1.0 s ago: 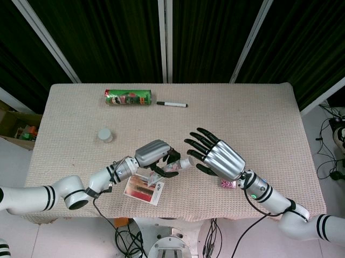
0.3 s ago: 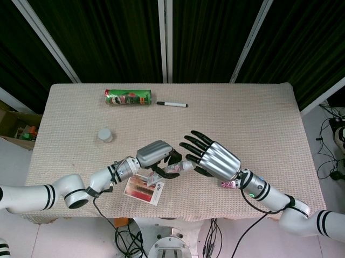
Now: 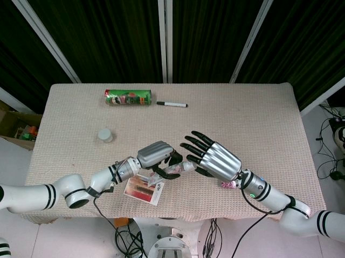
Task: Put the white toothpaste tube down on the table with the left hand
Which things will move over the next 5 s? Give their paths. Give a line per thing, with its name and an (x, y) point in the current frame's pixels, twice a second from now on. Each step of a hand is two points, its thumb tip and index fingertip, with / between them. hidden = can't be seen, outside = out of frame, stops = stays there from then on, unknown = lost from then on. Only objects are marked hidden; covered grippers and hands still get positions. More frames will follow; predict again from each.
white toothpaste tube: (172, 172) (171, 171) (170, 170) (170, 168) (170, 165) (171, 164) (168, 161) (161, 155) (156, 149) stops
left robot hand: (180, 175)/(177, 162) (179, 175)/(176, 162) (178, 173)/(174, 161) (178, 171)/(173, 159) (177, 169)/(172, 157) (177, 168)/(172, 156) (175, 164)/(170, 152) (168, 157)/(165, 146) (158, 148)/(161, 136) (129, 139)/(134, 122) (64, 144)/(61, 122)
right robot hand: (195, 169)/(187, 157) (193, 169)/(184, 158) (191, 167)/(184, 156) (190, 164)/(186, 153) (194, 164)/(190, 153) (199, 165)/(195, 155) (202, 164)/(198, 151) (228, 157)/(219, 128) (251, 156)/(248, 126) (270, 160)/(272, 128) (286, 172)/(292, 139)

